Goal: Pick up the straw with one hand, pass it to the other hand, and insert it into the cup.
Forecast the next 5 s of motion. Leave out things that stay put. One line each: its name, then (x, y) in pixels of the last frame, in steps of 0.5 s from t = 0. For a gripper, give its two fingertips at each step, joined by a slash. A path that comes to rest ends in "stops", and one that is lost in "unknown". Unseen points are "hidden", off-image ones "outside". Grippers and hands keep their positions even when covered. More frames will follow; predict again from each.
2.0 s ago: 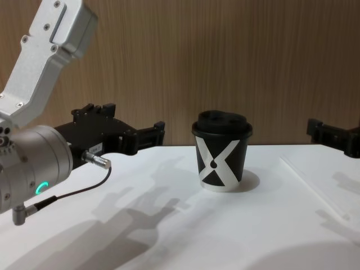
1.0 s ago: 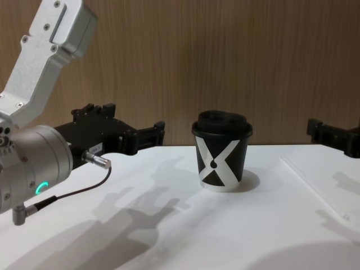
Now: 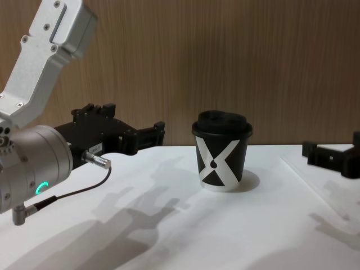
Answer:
white straw: (313, 187) (313, 187) (313, 187) (313, 187) (313, 187) (313, 187) (311, 189) (302, 187) (296, 165) (293, 113) (290, 61)
right gripper: (307, 148)/(357, 139) (302, 166)/(351, 156) (298, 183)/(345, 174) (300, 194)/(347, 183) (303, 202)/(349, 192) (305, 204)/(346, 195) (314, 203)/(338, 197) (325, 199)/(332, 197) (329, 183)/(335, 181) (328, 136)/(334, 133) (327, 89)/(333, 85)

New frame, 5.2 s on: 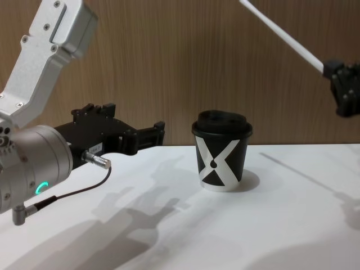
white straw: (289, 40) (282, 21) (278, 10) stops
left gripper: (160, 127)/(111, 109) (160, 127)/(111, 109) (169, 117)/(120, 102) (189, 92)/(144, 84) (210, 67)/(168, 65) (236, 35)/(196, 47) (264, 0)/(226, 30) (269, 0)/(240, 16) (270, 0)/(246, 15) (267, 0)/(253, 8) (263, 0)/(257, 1)
right gripper: (327, 70)/(333, 66) (317, 49)/(323, 44) (311, 36)/(317, 30) (309, 36)/(315, 29) stops

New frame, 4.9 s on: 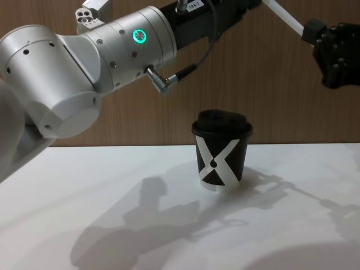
white straw: (276, 8) (274, 9) (273, 10) (272, 11) (269, 13) (265, 14) (258, 23) (252, 29) (247, 34) (243, 43) (239, 51)
left gripper: (264, 0)/(257, 1) (259, 0)/(255, 0) (259, 0)/(254, 0) (258, 0)/(254, 0) (257, 0)/(252, 0) (256, 0)/(250, 0) (253, 0)/(246, 0) (251, 0)/(244, 0) (249, 4)/(242, 4) (246, 12)/(239, 12) (243, 20)/(235, 20)
right gripper: (307, 34)/(313, 28) (305, 34)/(313, 27) (295, 36)/(316, 21) (285, 41)/(324, 16) (283, 43)/(326, 14) (281, 45)/(329, 13) stops

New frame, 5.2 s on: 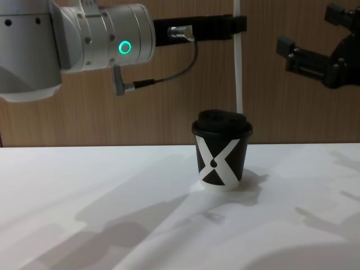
white straw: (238, 54) (237, 60) (236, 66) (234, 72) (232, 82) (234, 107) (236, 109) stops
left gripper: (242, 24)/(234, 23) (241, 30)/(233, 29) (240, 37)/(232, 37) (240, 45)/(231, 44) (247, 49)/(225, 47) (256, 50)/(220, 48) (259, 51)/(218, 46) (255, 56)/(213, 48) (248, 61)/(207, 51) stops
right gripper: (281, 46)/(329, 13) (281, 46)/(329, 13) (281, 46)/(329, 13) (281, 46)/(329, 13) (281, 46)/(329, 13) (281, 45)/(329, 12) (283, 35)/(333, 7) (289, 15)/(340, 5) (282, 25)/(331, 24) (277, 38)/(323, 38) (272, 50)/(316, 50)

